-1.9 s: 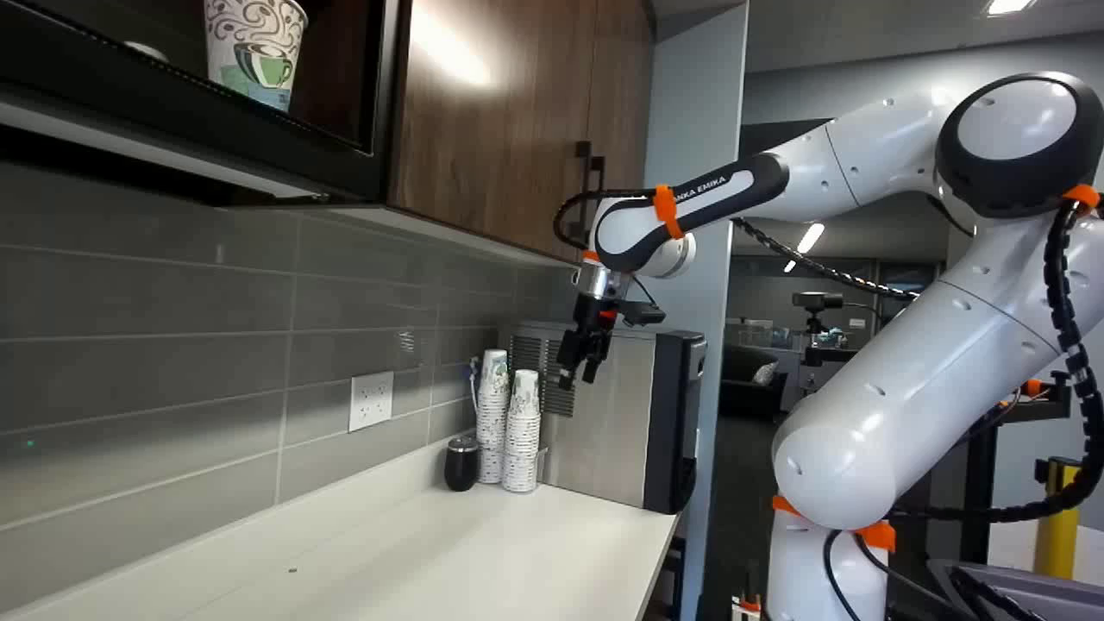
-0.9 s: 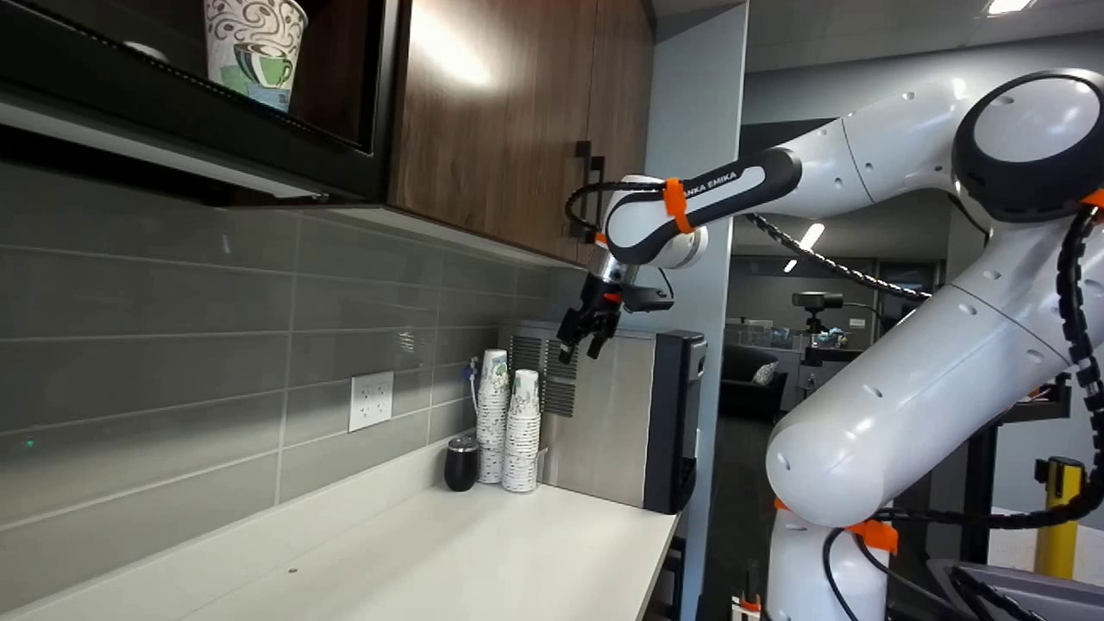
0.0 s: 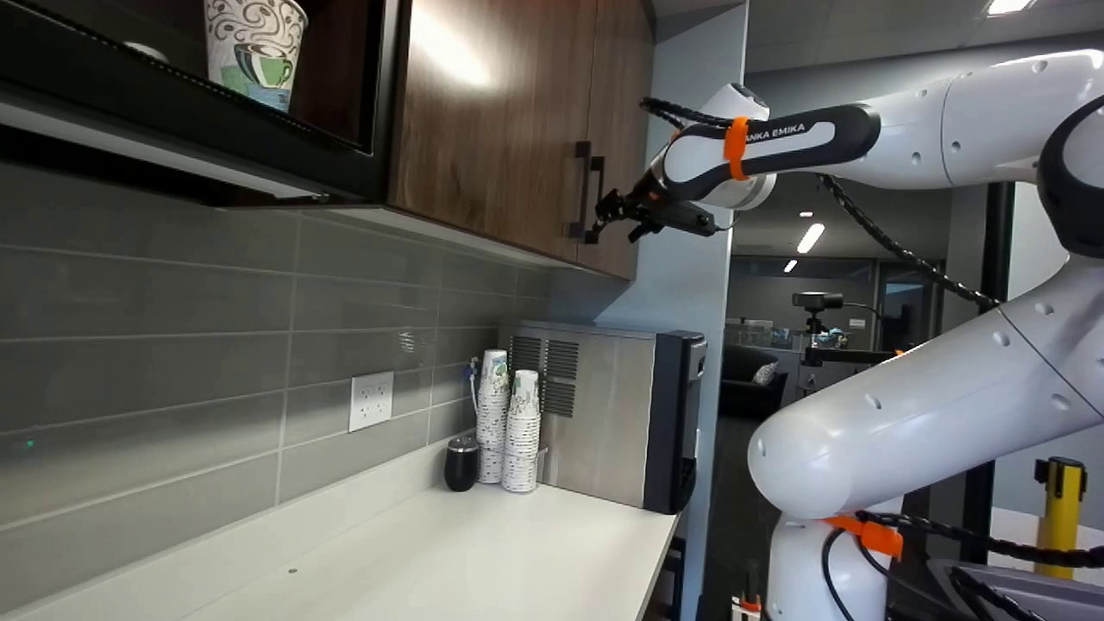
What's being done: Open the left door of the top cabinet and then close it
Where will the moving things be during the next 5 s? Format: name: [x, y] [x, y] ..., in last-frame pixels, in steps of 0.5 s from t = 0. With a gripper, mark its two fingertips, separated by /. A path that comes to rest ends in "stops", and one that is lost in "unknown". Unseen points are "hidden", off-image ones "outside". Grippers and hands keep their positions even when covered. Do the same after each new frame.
gripper: [629, 240]/[596, 233] [633, 194]/[598, 185] [637, 189]/[601, 183] [632, 195]/[597, 191] [625, 198]/[589, 195] [631, 204]/[596, 200] [634, 209]/[599, 206] [632, 212]/[597, 208] [627, 205]/[591, 201] [622, 210]/[586, 206] [613, 209]/[577, 205]

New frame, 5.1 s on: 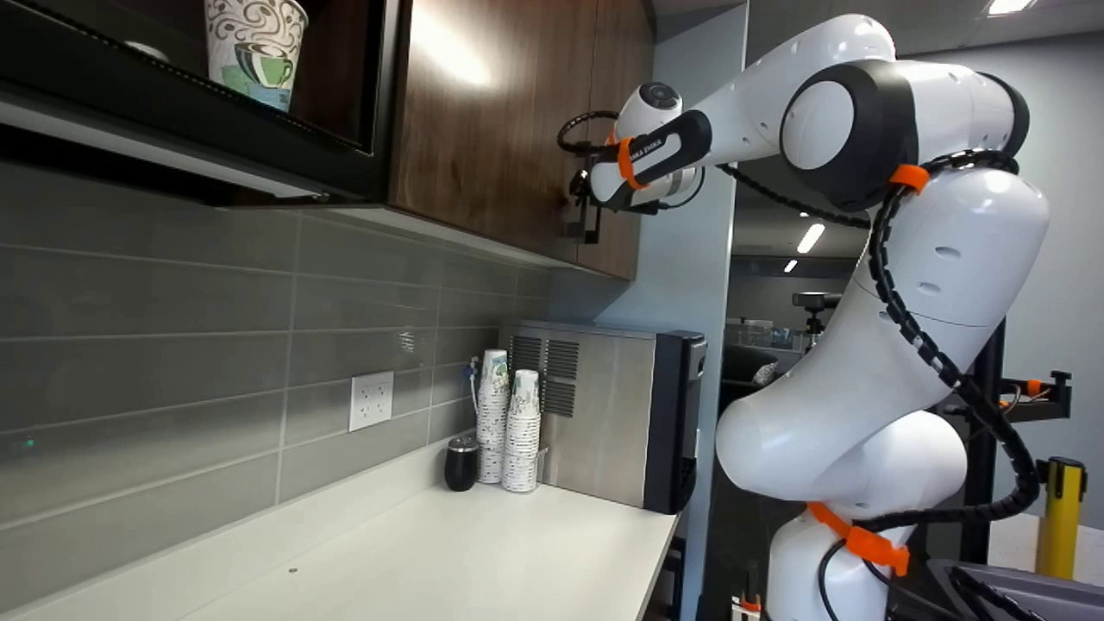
brown wooden cabinet door: [497, 117] [497, 117] [498, 117] [504, 117] [512, 117] [519, 117] [528, 117] [539, 117] [552, 117] stops
gripper: [614, 208]/[578, 204] [617, 209]/[581, 205] [618, 210]/[582, 205] [627, 207]/[592, 204] [640, 212]/[604, 211] [653, 216]/[617, 217] [666, 218]/[629, 219] [687, 220]/[650, 220] [708, 225]/[670, 223] stops

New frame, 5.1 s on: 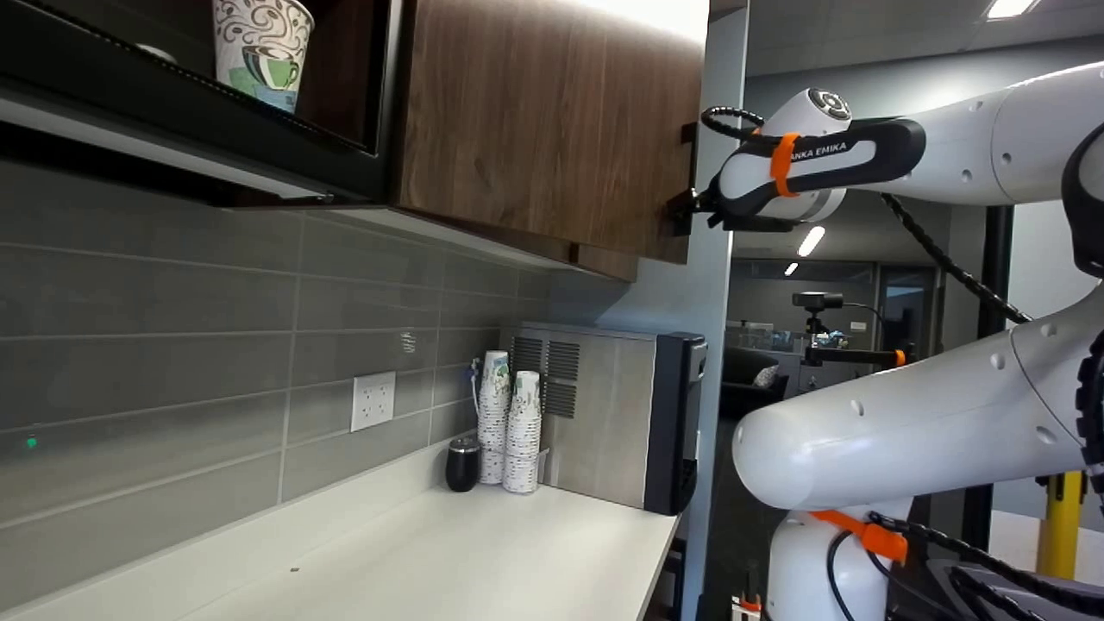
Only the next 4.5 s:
brown wooden cabinet door: [557, 117] [559, 117] [561, 117] [564, 117] [566, 117] [564, 117] [555, 117] [541, 117] [526, 117] [502, 117]
gripper: [708, 224]/[673, 223] [705, 223]/[673, 224] [707, 222]/[677, 223] [711, 221]/[682, 222] [714, 220]/[685, 221] [711, 220]/[682, 222] [694, 222]/[667, 223] [670, 225]/[644, 225] [644, 225]/[617, 222] [618, 219]/[591, 212]

